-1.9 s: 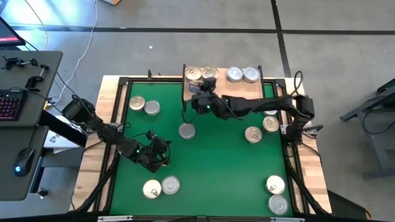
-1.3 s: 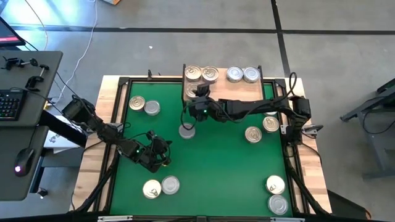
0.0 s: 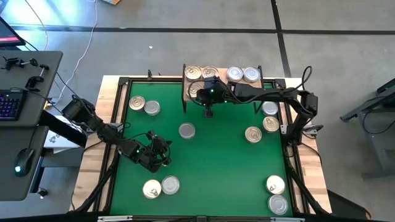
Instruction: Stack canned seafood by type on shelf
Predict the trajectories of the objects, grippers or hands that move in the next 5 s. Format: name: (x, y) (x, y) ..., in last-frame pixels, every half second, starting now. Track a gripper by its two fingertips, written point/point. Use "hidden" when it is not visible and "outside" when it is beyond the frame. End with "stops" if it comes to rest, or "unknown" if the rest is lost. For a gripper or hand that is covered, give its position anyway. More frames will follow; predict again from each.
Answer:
gold pull-tab can: (152, 189) (152, 189) (152, 189) (152, 188) (154, 186) (155, 185) (163, 169) (177, 146) (179, 154) stops
robot's left gripper: (172, 142)/(172, 142) (172, 142)/(172, 142) (172, 142)/(172, 142) (172, 157)/(172, 157) (154, 179)/(154, 179) (149, 194)/(149, 194) (167, 159)/(167, 159) (172, 140)/(172, 140) (188, 146)/(188, 146) (183, 151)/(183, 151) (182, 148)/(182, 148)
robot's right gripper: (196, 100)/(196, 100) (195, 95)/(195, 95) (189, 115)/(189, 115) (197, 162)/(197, 162) (202, 165)/(202, 165) (202, 164)/(202, 164) (201, 164)/(201, 164) stops

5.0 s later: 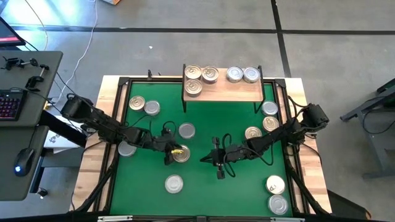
gold pull-tab can: (181, 154) (181, 151) (180, 150) (181, 151) (180, 146) (183, 146) (184, 146) (184, 147) (199, 122) (213, 97) (212, 94)
robot's left gripper: (182, 148)/(182, 148) (179, 145)/(179, 145) (181, 143)/(181, 143) (179, 143)/(179, 143) (178, 143)/(178, 143) (182, 143)/(182, 143) (182, 141)/(182, 141) (178, 141)/(178, 141) stops
robot's right gripper: (200, 161)/(200, 161) (200, 161)/(200, 154) (197, 158)/(197, 148) (197, 158)/(197, 149) (197, 158)/(196, 148) (190, 154)/(188, 141) (183, 152)/(178, 139) (185, 150)/(183, 143) (205, 132)/(204, 126) (213, 97)/(213, 90) (210, 95)/(210, 88)

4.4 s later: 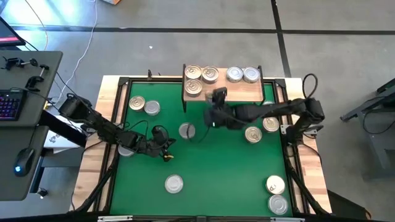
gold pull-tab can: (213, 97) (212, 95) (211, 92) (210, 89) stops
silver can: (187, 131) (187, 131) (187, 131) (187, 131) (187, 131) (187, 131) (187, 131) (187, 131) (187, 131) (193, 143) (199, 155)
robot's left gripper: (176, 140)/(176, 140) (176, 140)/(176, 140) (176, 140)/(176, 140) (176, 140)/(176, 140) (176, 140)/(176, 140) (176, 140)/(176, 140) (176, 140)/(176, 140) (176, 140)/(176, 140) (181, 134)/(181, 134) (194, 136)/(194, 136) (202, 147)/(202, 147)
robot's right gripper: (213, 101)/(213, 94) (210, 95)/(210, 88) (209, 102)/(209, 91) (209, 102)/(210, 90) (215, 105)/(215, 104) (213, 99)/(214, 99) (209, 109)/(209, 109) (209, 162)/(209, 162) (213, 161)/(213, 161) stops

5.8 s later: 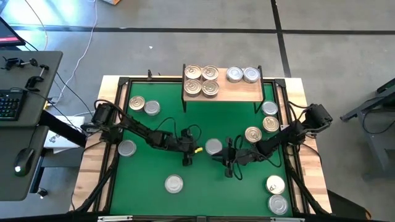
silver can: (214, 147) (214, 143) (214, 146) (212, 154) stops
robot's left gripper: (199, 148)/(199, 148) (211, 143)/(211, 143) (213, 144)/(213, 144) (213, 148)/(213, 148) (214, 146)/(214, 146) stops
robot's right gripper: (211, 159)/(211, 156) (221, 158)/(222, 149) (225, 164)/(226, 155) (223, 165)/(224, 156) (222, 165)/(223, 155) (217, 163)/(217, 154) (217, 164)/(217, 155) (217, 165)/(217, 156) (217, 163)/(217, 154) (218, 163)/(216, 152) (213, 156)/(213, 147)

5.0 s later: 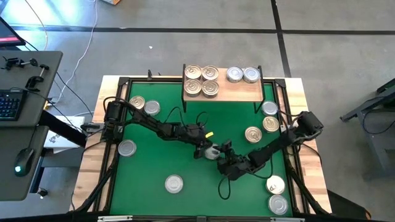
silver can: (212, 152) (218, 150) (233, 126) (238, 98) (236, 93) stops
silver can: (174, 184) (174, 184) (174, 184) (174, 184) (174, 184) (174, 184) (174, 184) (174, 184) (181, 175) (199, 153) (206, 145)
robot's left gripper: (212, 145)/(212, 145) (210, 144)/(210, 144) (202, 139)/(202, 139) (202, 141)/(202, 141) (202, 141)/(202, 141) (202, 141)/(202, 141) (202, 146)/(202, 146) (176, 171)/(176, 171) (179, 178)/(179, 178) (204, 151)/(204, 151) (205, 138)/(205, 138)
robot's right gripper: (213, 156)/(213, 147) (213, 156)/(213, 152) (237, 124)/(238, 119) (238, 100)/(238, 96) (236, 98)/(237, 91) (236, 100)/(237, 91) (227, 126)/(228, 117) (213, 170)/(212, 161) (223, 159)/(225, 151) (223, 157)/(225, 149) (219, 161)/(220, 153)

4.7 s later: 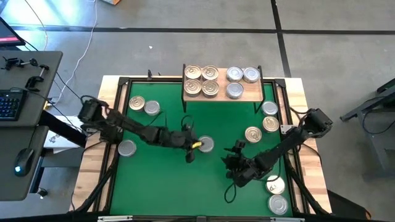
silver can: (206, 144) (206, 146) (206, 148) (207, 149) (208, 149) (210, 149) (211, 149) (216, 151) (234, 131) (247, 110) (252, 99)
robot's left gripper: (204, 144)/(204, 144) (207, 135)/(207, 135) (209, 146)/(209, 146) (207, 142)/(207, 142) (209, 145)/(209, 145) (209, 144)/(209, 144) (210, 143)/(210, 143) (208, 145)/(208, 145) (202, 142)/(202, 142) stops
robot's right gripper: (220, 157)/(223, 149) (218, 162)/(220, 154) (218, 163)/(220, 155) (217, 164)/(218, 155) (212, 164)/(212, 153) (216, 158)/(214, 149) (212, 152)/(212, 145) (212, 152)/(212, 148) (233, 139)/(234, 135) (250, 104)/(251, 99) (251, 102)/(251, 98)

